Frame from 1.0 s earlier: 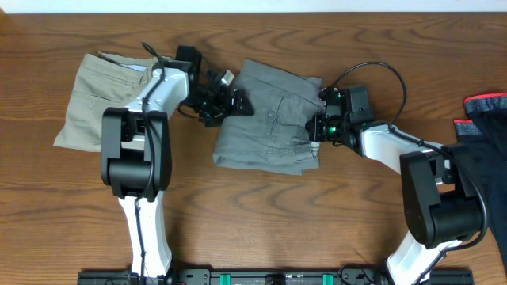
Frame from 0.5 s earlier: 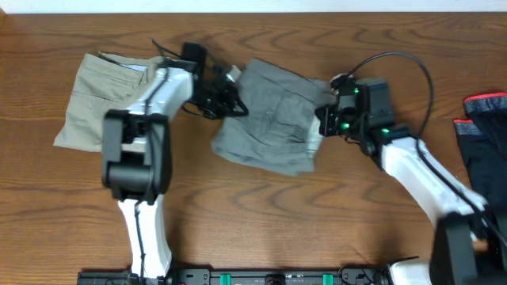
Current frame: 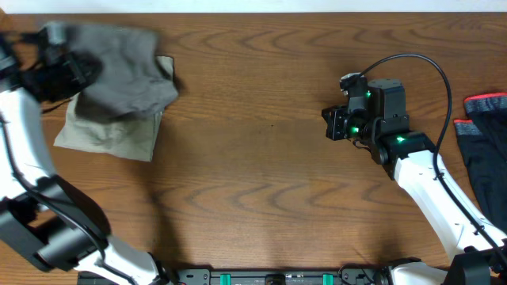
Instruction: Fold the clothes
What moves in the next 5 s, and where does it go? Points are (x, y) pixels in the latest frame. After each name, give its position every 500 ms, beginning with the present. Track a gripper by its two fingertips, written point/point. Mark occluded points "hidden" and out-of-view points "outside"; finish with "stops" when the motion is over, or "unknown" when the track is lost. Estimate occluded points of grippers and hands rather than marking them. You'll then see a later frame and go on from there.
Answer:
folded gray shorts: (119, 71) (110, 90) (107, 98) stops
robot's left gripper: (99, 68)/(100, 67) (77, 132)/(90, 109) (79, 90)/(117, 85) (134, 111)/(184, 129) (126, 122)/(176, 138) (114, 128)/(167, 142) (103, 122)/(158, 129) (145, 156)/(187, 163) stops
robot's right gripper: (323, 113)/(323, 113) (323, 114)/(323, 114) (339, 101)/(353, 100) (378, 116)/(426, 112) (380, 123)/(428, 121) (372, 158)/(417, 158) (371, 167)/(416, 168) (371, 167)/(416, 168) (371, 167)/(416, 168) (371, 167)/(416, 168) (380, 156)/(427, 158)

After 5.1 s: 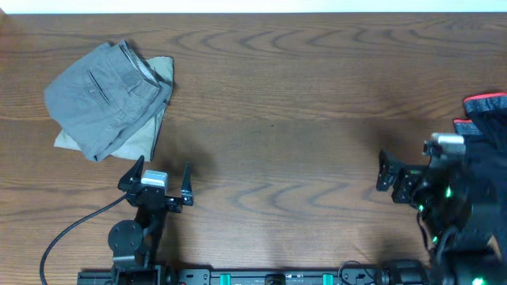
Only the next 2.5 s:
robot's right gripper: (382, 152)/(429, 154) (366, 168)/(407, 168) stops

